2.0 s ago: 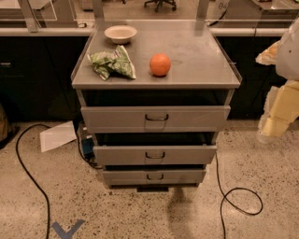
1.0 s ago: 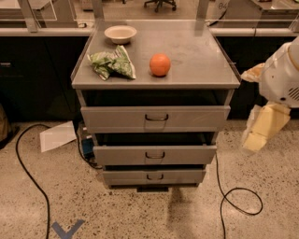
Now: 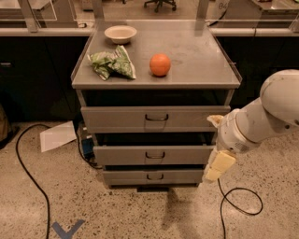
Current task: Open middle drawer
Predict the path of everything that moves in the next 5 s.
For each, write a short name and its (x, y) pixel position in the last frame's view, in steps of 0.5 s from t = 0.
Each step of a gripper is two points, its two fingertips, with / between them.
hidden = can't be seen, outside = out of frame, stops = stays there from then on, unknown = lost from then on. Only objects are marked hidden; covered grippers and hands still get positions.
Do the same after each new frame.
robot gripper: (208, 119)/(207, 180) (205, 118)/(204, 180) (194, 118)/(195, 178) (185, 121)/(185, 175) (179, 125)/(179, 175) (178, 132)/(178, 179) (176, 137)/(176, 182) (174, 140)/(174, 182) (173, 141)/(173, 181) stops

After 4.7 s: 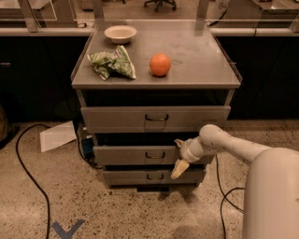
robot gripper: (176, 141)/(173, 178) (175, 141)/(173, 179) (175, 144)/(174, 182) (174, 147)/(175, 186) (171, 148)/(173, 186) (170, 147)/(172, 184) (169, 146)/(171, 183) (169, 146)/(171, 182) (166, 143)/(169, 181) stops

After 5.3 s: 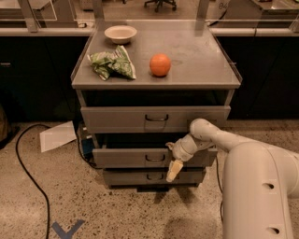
gray drawer with black handle: (155, 151) (155, 155) (155, 158) (155, 162) (155, 165) (155, 167) (156, 173) (156, 175) (156, 179) (156, 182) (156, 183)
robot gripper: (167, 144)/(169, 181) (169, 151)/(171, 189) (168, 157)/(171, 197) (167, 163)/(170, 205) (167, 168)/(170, 210) (166, 172)/(171, 214) (170, 184)/(175, 228) (170, 187)/(176, 231) (173, 195)/(179, 237) (176, 202)/(182, 237) (175, 204)/(181, 237)

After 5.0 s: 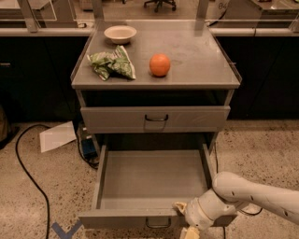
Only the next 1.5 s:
gray drawer with black handle: (156, 183) (157, 186) (157, 189) (157, 190)
robot gripper: (175, 204)/(181, 237) (174, 209)/(181, 237) (174, 214)/(182, 237) (174, 216)/(183, 237)

